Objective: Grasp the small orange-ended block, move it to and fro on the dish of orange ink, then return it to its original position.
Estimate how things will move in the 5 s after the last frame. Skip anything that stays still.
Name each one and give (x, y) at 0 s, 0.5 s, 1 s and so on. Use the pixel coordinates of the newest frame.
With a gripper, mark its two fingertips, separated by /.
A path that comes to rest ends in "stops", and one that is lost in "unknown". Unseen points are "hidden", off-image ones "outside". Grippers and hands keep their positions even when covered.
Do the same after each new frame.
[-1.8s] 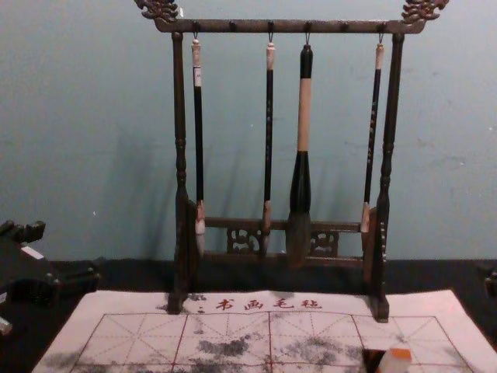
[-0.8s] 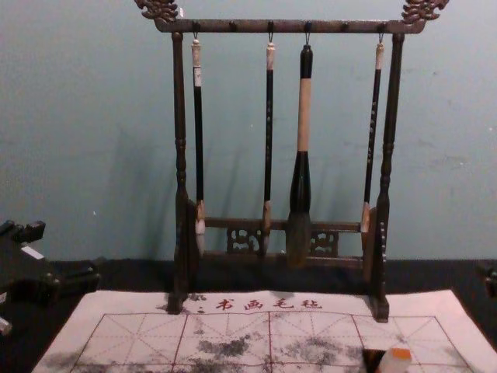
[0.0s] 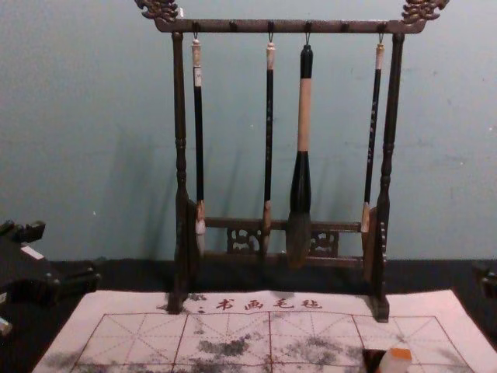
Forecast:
small orange-ended block: (391, 371) (391, 371) (391, 371) (391, 371) (391, 371) (391, 371) (391, 371) (391, 371) (389, 369) (388, 368) (385, 325)
robot's right gripper: (479, 264)/outside (463, 276)/outside (455, 355)/(468, 271) outside/(420, 309) outside/(394, 307) outside/(388, 315) outside/(388, 315) (385, 371)/(386, 328) (390, 356)/(390, 343) (390, 355)/(390, 344) (389, 303)/(391, 294)

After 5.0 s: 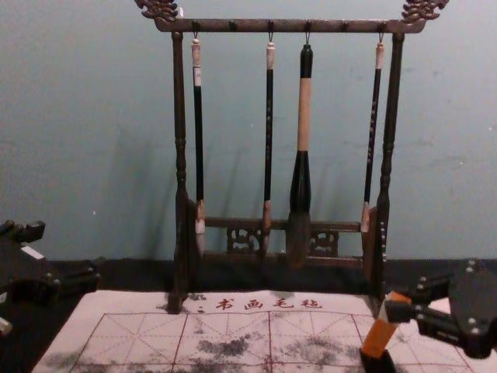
small orange-ended block: (385, 325) (370, 281) (311, 291) (291, 316) (281, 344) (275, 357) (276, 360) (283, 359) (296, 365) (298, 370) (289, 371)
robot's right gripper: (389, 303)/(391, 294) (375, 256)/(376, 248) (312, 257)/(312, 249) (274, 305)/(273, 296) (271, 333)/(270, 324) (270, 341)/(269, 332) (266, 343)/(266, 333) (276, 340)/(275, 330) (291, 349)/(290, 339) (292, 358)/(290, 348) outside/(279, 362)

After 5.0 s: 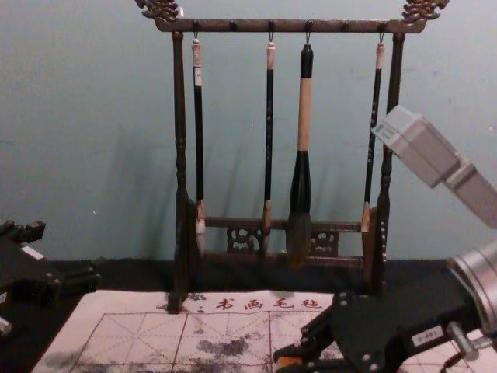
small orange-ended block: (289, 371) (264, 371) (246, 370) (252, 366) (266, 362) (274, 360) (275, 358) (280, 354) (288, 356) (297, 362) (299, 366)
robot's right gripper: outside/(279, 362) outside/(256, 362) (237, 364)/(236, 353) (245, 352)/(244, 342) (262, 348)/(262, 338) (274, 346)/(274, 336) (274, 343)/(273, 333) (278, 337)/(277, 328) (287, 339)/(285, 330) (296, 347)/(294, 337) (296, 351)/(294, 341)

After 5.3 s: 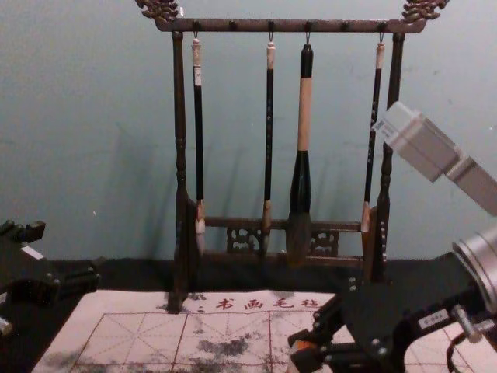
small orange-ended block: (298, 368) (288, 371) (272, 371) (260, 371) (257, 368) (263, 364) (274, 361) (284, 363) (294, 367) (300, 371) (289, 371)
robot's right gripper: (296, 357)/(294, 346) (284, 368)/(281, 357) outside/(264, 363) (251, 368)/(249, 357) (250, 356)/(248, 345) (260, 349)/(259, 339) (271, 347)/(269, 336) (281, 348)/(279, 338) (291, 352)/(289, 341) (295, 365)/(292, 354) (293, 371)/(290, 360)

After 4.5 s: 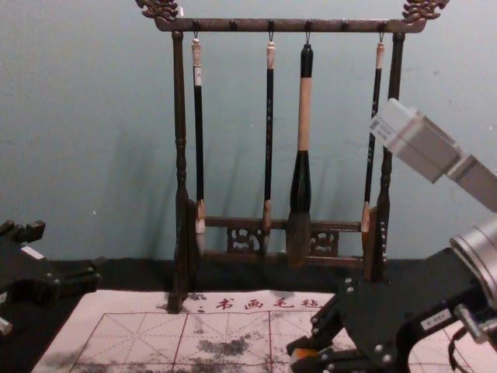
small orange-ended block: (301, 371) (289, 371) (277, 371) (263, 371) (257, 369) (264, 366) (273, 363) (276, 355) (294, 301) (363, 292) (396, 314)
robot's right gripper: (295, 366)/(292, 354) (292, 371)/(289, 361) outside/(270, 366) outside/(251, 361) (250, 360)/(248, 349) (260, 351)/(258, 340) (270, 350)/(268, 339) (274, 340)/(272, 329) (299, 280)/(297, 269) (368, 273)/(365, 262) (398, 295)/(395, 285)

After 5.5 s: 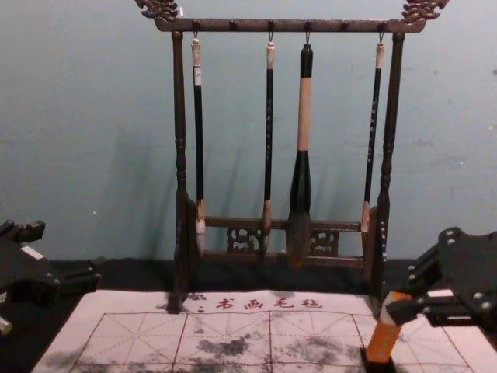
small orange-ended block: (389, 327) (389, 330) (388, 333) (388, 354) (388, 368) (389, 369) (391, 370) stops
robot's right gripper: (389, 307)/(386, 297) (387, 308)/(384, 298) (389, 315)/(386, 305) (388, 345)/(385, 334) (386, 356)/(383, 345) (386, 359)/(381, 340) outside/(375, 323) (367, 276)/(377, 215) (410, 257)/(461, 224) (419, 297)/(477, 272) (422, 301)/(480, 277)

